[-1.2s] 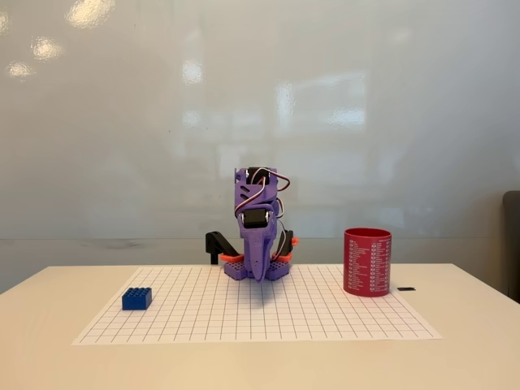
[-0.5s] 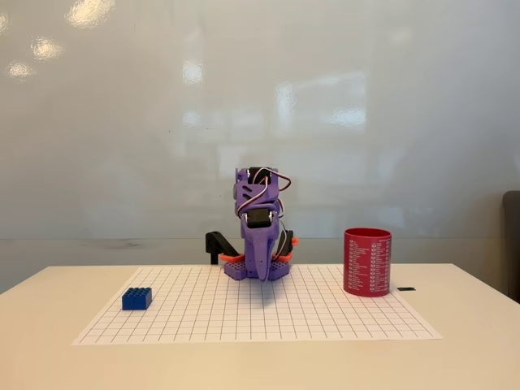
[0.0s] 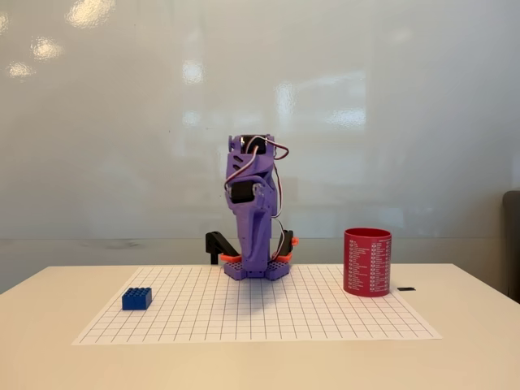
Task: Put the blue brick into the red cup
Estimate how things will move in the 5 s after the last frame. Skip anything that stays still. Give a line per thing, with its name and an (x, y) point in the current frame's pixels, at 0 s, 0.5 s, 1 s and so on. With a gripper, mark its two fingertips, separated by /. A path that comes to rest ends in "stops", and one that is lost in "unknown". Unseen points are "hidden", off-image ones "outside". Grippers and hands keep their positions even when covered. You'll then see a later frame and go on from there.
blue brick: (136, 298) (136, 298) (136, 298) (136, 298) (128, 299) (128, 299) (149, 297) (131, 248) (181, 202) (301, 188) (349, 199)
gripper: (255, 262)/(255, 262) (219, 284)/(219, 284) (168, 284)/(168, 284) (164, 291)/(164, 291) (168, 297)/(129, 294) (167, 296)/(99, 290) (159, 307)/(141, 306) (118, 267)/(100, 262) (180, 216)/(164, 207) (339, 191)/(347, 184) (342, 218)/(355, 214)

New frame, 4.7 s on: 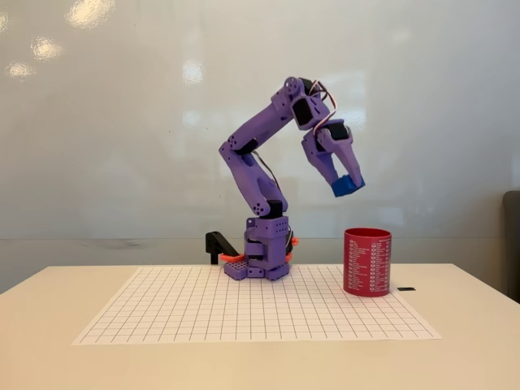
blue brick: (347, 185) (351, 208) (358, 217) (363, 221) hidden hidden hidden hidden hidden hidden hidden
gripper: (346, 196)/(357, 191) (346, 221)/(360, 218) (358, 230)/(374, 227) (362, 229)/(377, 225) (356, 217)/(409, 202) (362, 223)/(371, 220) (368, 240)/(368, 240) (298, 255)/(298, 255) (244, 165)/(244, 165) (245, 201)/(245, 201) (268, 282)/(268, 282)

